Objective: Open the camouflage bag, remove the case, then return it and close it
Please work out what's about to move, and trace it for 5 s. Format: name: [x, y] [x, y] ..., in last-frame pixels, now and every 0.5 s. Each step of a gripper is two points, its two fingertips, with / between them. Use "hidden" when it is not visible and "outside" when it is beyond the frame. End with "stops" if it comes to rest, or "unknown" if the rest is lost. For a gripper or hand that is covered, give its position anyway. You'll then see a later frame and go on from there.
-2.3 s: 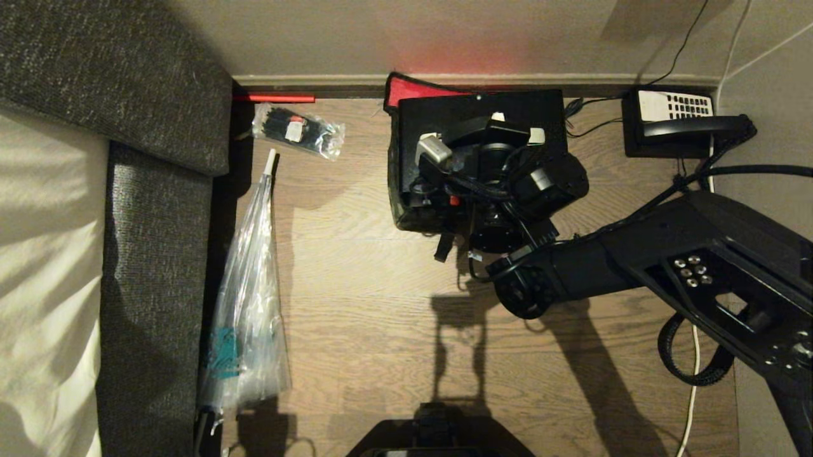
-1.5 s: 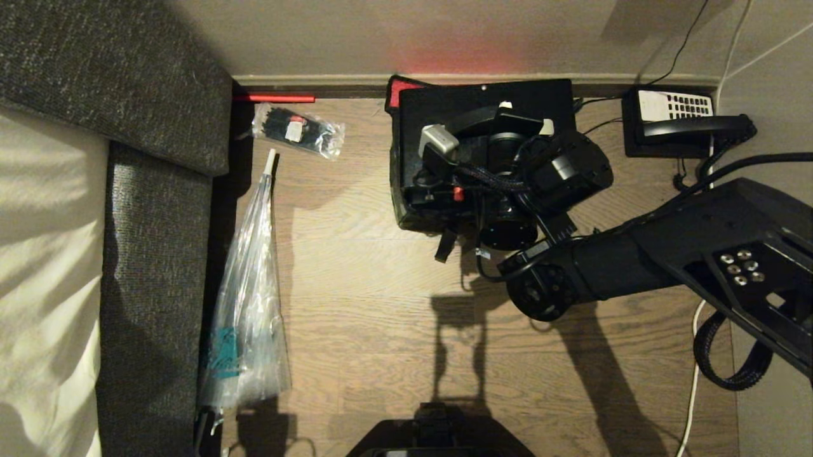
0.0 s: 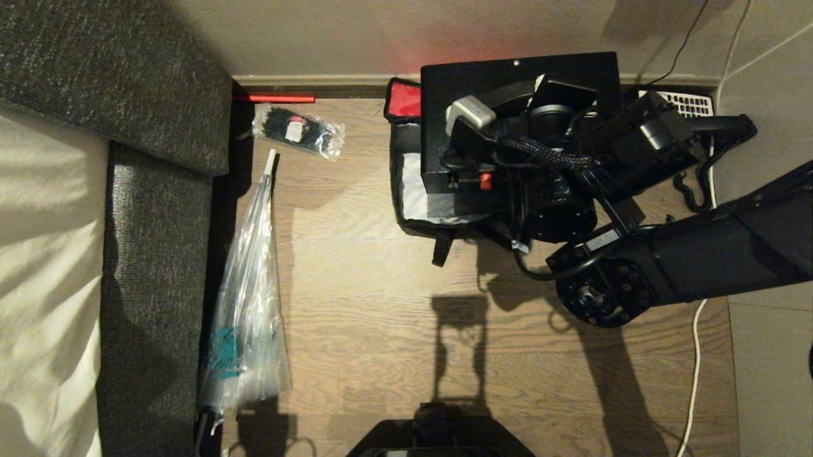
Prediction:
black case with handle: [517, 137] [536, 135] [568, 130] [605, 127] [633, 125] [655, 123] [675, 119] [691, 118] [694, 123] [689, 134] [663, 154]
robot's right gripper: [531, 66]/[533, 62] [558, 61]/[560, 57] [596, 51]/[598, 47] [645, 46]/[647, 42] [686, 41]/[689, 37] [712, 38]/[715, 34] [738, 34]/[741, 30] [759, 34]/[762, 29] [772, 42]/[775, 38] [760, 65]/[763, 61] [727, 100]/[730, 97]

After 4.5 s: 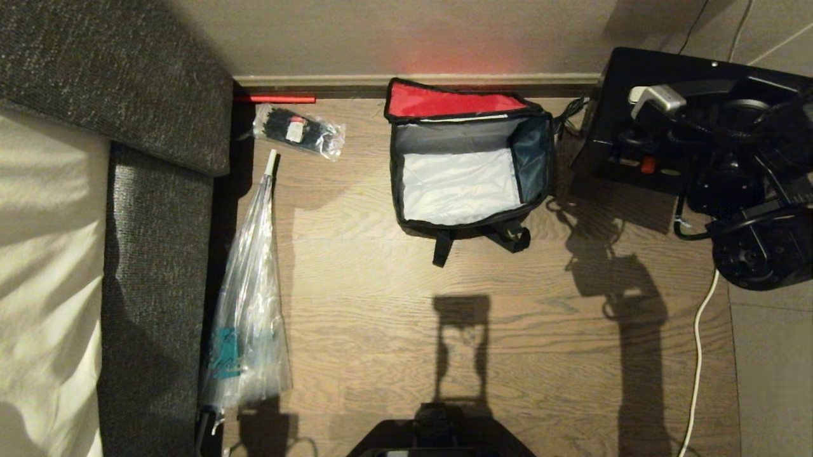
black case with handle: [689, 136] [662, 156] [638, 176] [626, 189] [624, 194] stops
robot's right gripper: [759, 66]/[761, 63] [725, 103]/[727, 100] [686, 139]/[688, 136] [674, 163]/[675, 161] [668, 175]/[669, 173] [654, 193]/[671, 166] [654, 196]/[683, 153] [722, 178]/[750, 153] [791, 221]/[794, 220] [801, 255]/[804, 254] outside

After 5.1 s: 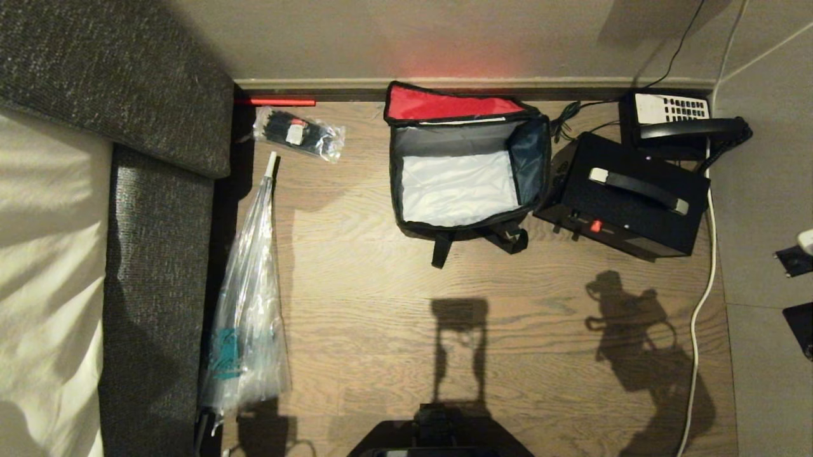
robot's right gripper: outside [779, 267]/[781, 266] [712, 218]/[714, 217] [670, 202]/[698, 181] [681, 198]/[719, 157] [654, 220]/[690, 175] [658, 221]/[703, 178] [649, 214]/[702, 176] [632, 211]/[681, 173] [628, 197]/[675, 159] [629, 194]/[676, 159]

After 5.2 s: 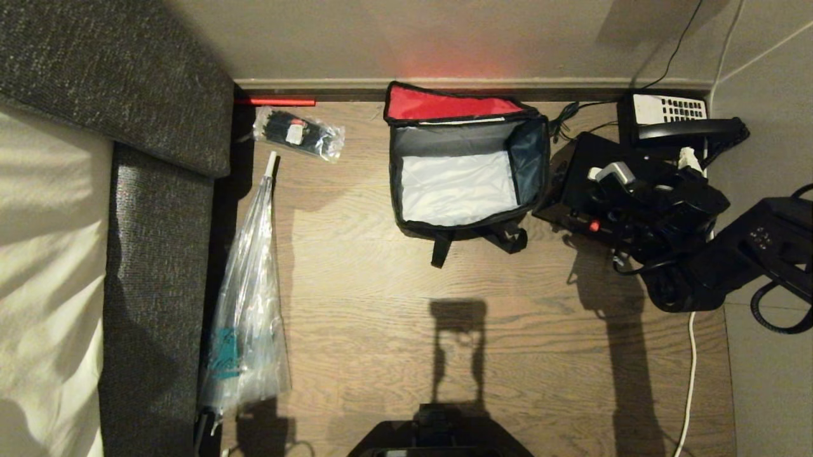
black case with handle: [624, 196] [624, 194] [625, 193] [629, 185] [640, 164] [651, 144] [648, 124] [631, 105] [596, 101] [562, 107] [532, 116]
robot's right gripper: [631, 192]/[677, 157] [634, 190]/[668, 163] [646, 185]/[650, 182] [662, 157]/[666, 154] [686, 129]/[691, 126] [708, 96]/[713, 91] [726, 47]/[732, 41] [708, 8]/[715, 2] [651, 15]/[658, 9] [598, 31]/[604, 24] [565, 35]/[571, 29]

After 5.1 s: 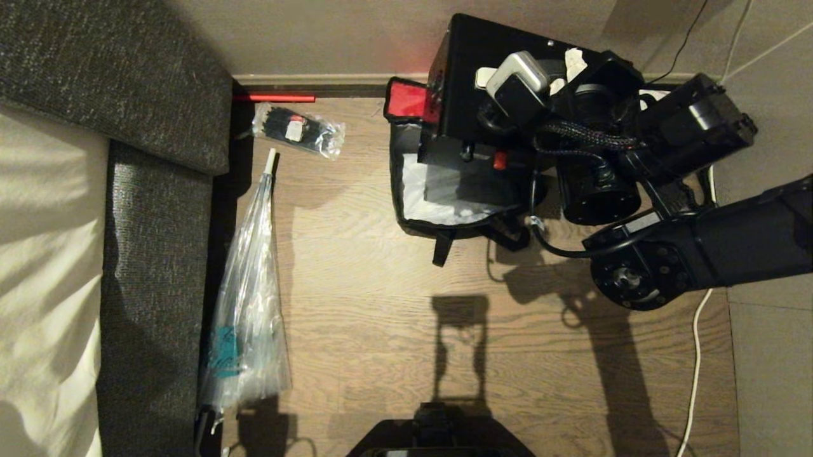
black case with handle: [525, 118] [506, 119] [501, 135] [498, 143] [498, 146] [499, 144] [499, 148] [495, 159] stops
robot's right gripper: [559, 40]/[565, 34] [534, 42]/[539, 36] [515, 70]/[520, 64] [506, 81]/[510, 76] [502, 90]/[506, 85] [509, 79]/[513, 74] [504, 90]/[508, 85] [496, 105]/[500, 99] [489, 117]/[492, 112] [491, 118]/[494, 113] [497, 106]/[500, 101]

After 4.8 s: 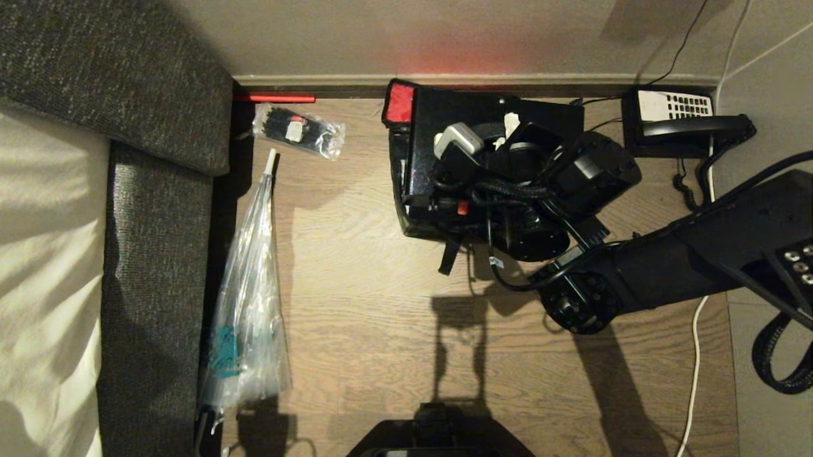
black case with handle: [493, 163] [492, 158] [491, 155] [489, 155] [495, 155] [502, 150] [506, 148] [513, 148] [514, 150] [516, 158] [509, 164]
robot's right gripper: [496, 111]/[499, 106] [493, 96]/[497, 90] [494, 87]/[497, 82] [493, 98]/[496, 93] [503, 101]/[507, 96] [510, 92]/[514, 86] [513, 89]/[517, 84] [522, 88]/[526, 82] [523, 92]/[527, 86] [524, 101]/[528, 95] [516, 111]/[519, 106]

